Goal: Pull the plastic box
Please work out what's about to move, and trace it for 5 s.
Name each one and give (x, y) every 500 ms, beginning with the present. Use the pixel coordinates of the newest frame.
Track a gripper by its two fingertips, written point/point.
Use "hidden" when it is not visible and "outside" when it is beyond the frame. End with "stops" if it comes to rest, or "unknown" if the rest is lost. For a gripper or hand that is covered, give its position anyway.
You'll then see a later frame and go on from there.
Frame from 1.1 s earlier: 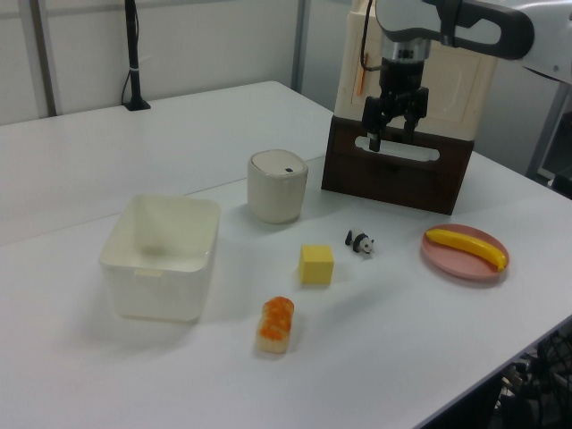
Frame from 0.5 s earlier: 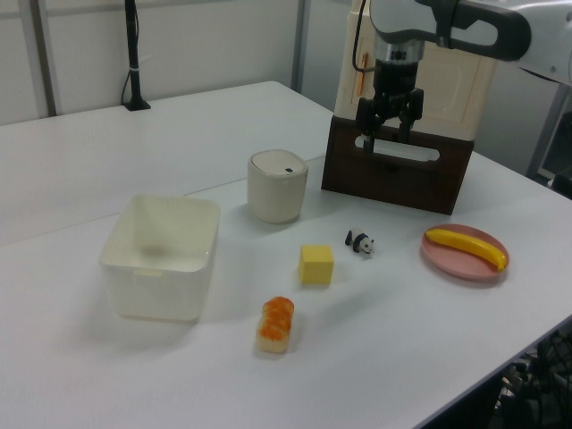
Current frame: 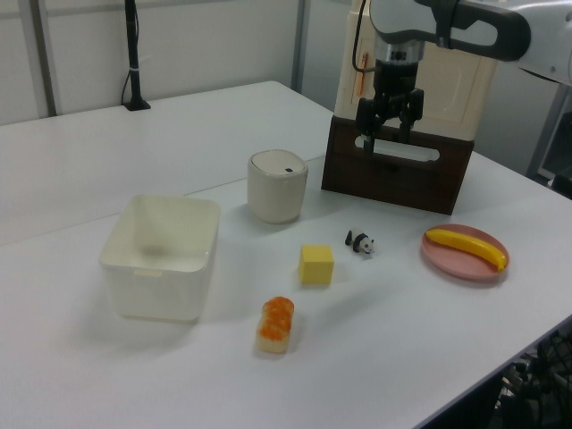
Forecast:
white plastic box: (162, 256) (162, 256) (162, 256) (162, 256) (162, 256) (162, 256) (162, 256) (164, 257) (171, 259) (201, 259) (213, 257)
gripper: (403, 141)/(371, 151) (405, 141)/(372, 150) (406, 141)/(374, 151) (390, 149)/(360, 160) (320, 150)/(294, 161) (264, 164)/(246, 183) (215, 202)/(200, 226) (196, 225)/(185, 254) (215, 238)/(212, 267) (247, 236)/(246, 261) (260, 220)/(257, 244)

